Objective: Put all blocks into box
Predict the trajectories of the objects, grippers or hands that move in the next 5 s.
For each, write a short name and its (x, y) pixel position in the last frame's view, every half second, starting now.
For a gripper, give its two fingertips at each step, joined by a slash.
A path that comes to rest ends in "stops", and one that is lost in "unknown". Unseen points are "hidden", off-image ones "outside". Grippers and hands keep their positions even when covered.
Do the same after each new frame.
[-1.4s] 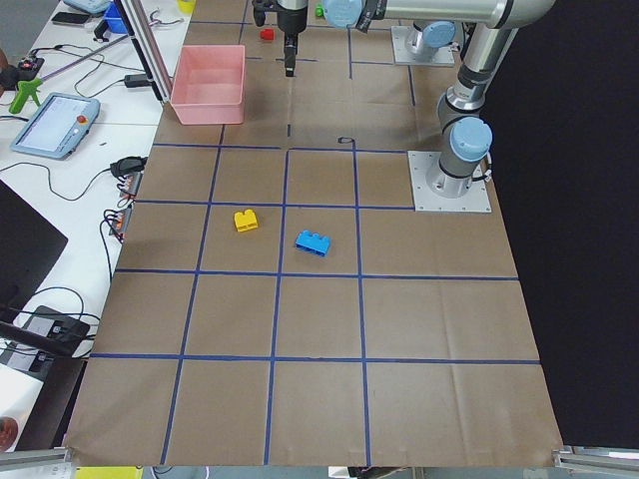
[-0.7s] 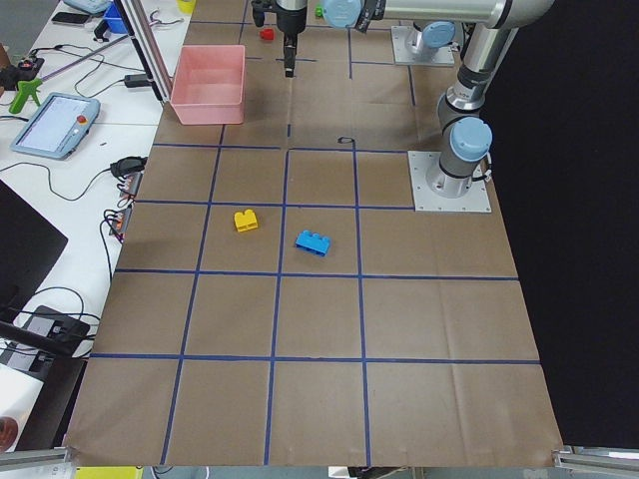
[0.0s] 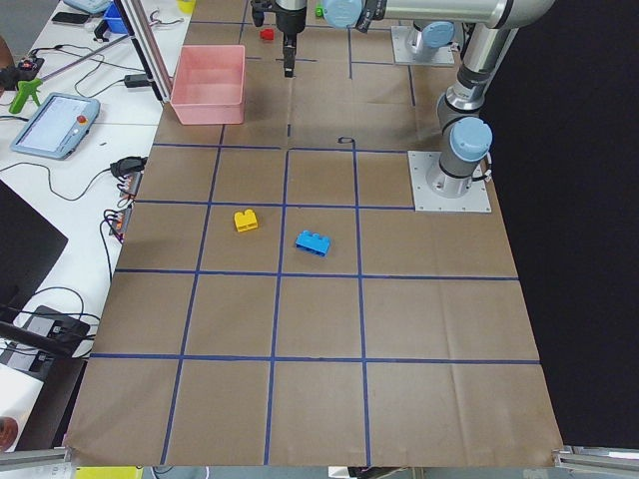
blue block: (313, 242) (313, 242) (313, 242) (313, 242) (313, 242) (313, 242) (313, 242) (313, 242) (313, 243) (313, 243) (296, 230)
robot's left gripper: (288, 77)/(289, 57) (283, 103)/(278, 81) (287, 153)/(287, 127) (306, 188)/(316, 161) (304, 204)/(319, 178) (294, 229)/(309, 205) (301, 238)/(314, 216) (303, 250)/(315, 228) (305, 251)/(317, 229) (306, 249)/(315, 233) (301, 248)/(310, 234)
robot's right gripper: outside outside outside outside outside outside outside outside (328, 3)/outside (327, 6)/outside (324, 8)/outside

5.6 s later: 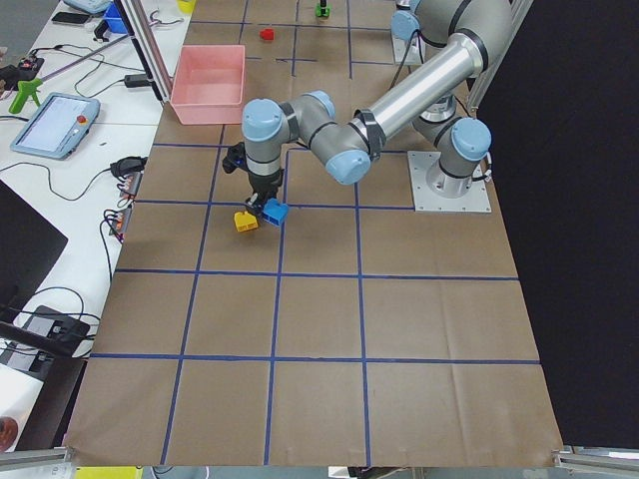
blue block: (271, 210) (243, 171) (230, 137) (223, 104) (217, 72) (219, 87) (221, 103) hidden hidden hidden hidden
green block: (323, 11) (323, 11) (323, 8) (323, 4) (323, 0) hidden hidden hidden hidden (214, 34) (208, 47)
robot's left gripper: (261, 217)/(272, 202) (230, 171)/(238, 156) (203, 122)/(207, 108) (207, 77)/(208, 64) (215, 80)/(214, 68) (212, 89)/(211, 76) (203, 82)/(203, 62) (190, 90)/(193, 68) (184, 151)/(191, 127) (202, 195)/(206, 169) (230, 211)/(226, 186)
robot's right gripper: (325, 12)/(325, 1) (326, 14)/(326, 4) (326, 15)/(326, 5) (330, 12)/(330, 5) outside outside outside outside (238, 13)/(235, 6) (223, 50)/(219, 43) (214, 54)/(210, 46)

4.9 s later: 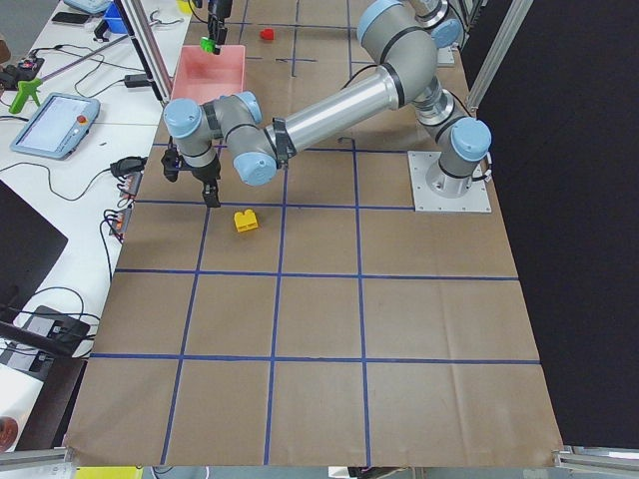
yellow block: (246, 221) (246, 221) (246, 221) (246, 221) (246, 221) (246, 220) (246, 220) (228, 178) (209, 131) (202, 83) (209, 80)
green block: (209, 45) (206, 64) (204, 83) stops
robot's left gripper: (226, 209)/(223, 184) (249, 223)/(242, 200) (250, 229)/(243, 206) (249, 230)/(242, 208) (250, 232)/(243, 210) (249, 230)/(244, 213) (249, 226)/(245, 212) (234, 207)/(231, 192) (205, 144)/(206, 128) (202, 87)/(203, 73) (214, 74)/(215, 62)
robot's right gripper: (215, 54)/(210, 47) (216, 52)/(210, 41) (242, 18)/(237, 6) outside (263, 1)/outside (262, 19)/(260, 7) (265, 32)/(264, 22) (272, 38)/(272, 28) stops

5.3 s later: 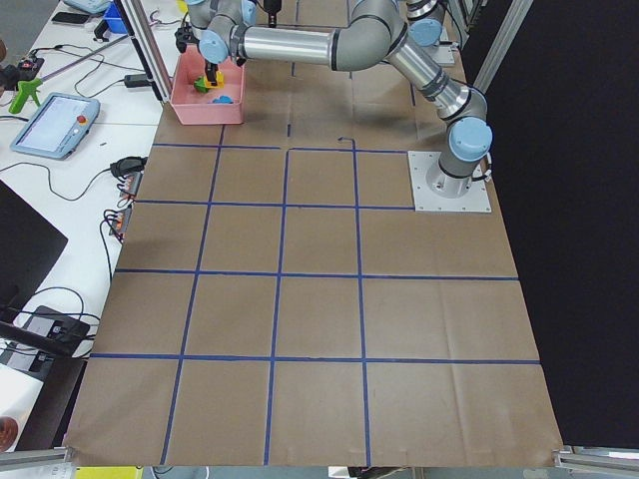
yellow block: (213, 79) (204, 91) (199, 99) stops
red block: hidden hidden hidden hidden (227, 17) (228, 39) (230, 61) (231, 71) stops
robot's left gripper: (215, 85)/(216, 73) (207, 84)/(208, 66) (209, 67)/(212, 48) (245, 67)/(251, 48) (284, 70)/(290, 50) (287, 70)/(294, 50) (286, 72)/(294, 53) stops
robot's right gripper: (274, 40)/(274, 34) (276, 37)/(276, 33) (276, 15)/(277, 10) outside (226, 24)/(224, 20) (212, 46)/(209, 42) (216, 55)/(210, 45) (225, 37)/(218, 25) (270, 8)/outside outside outside

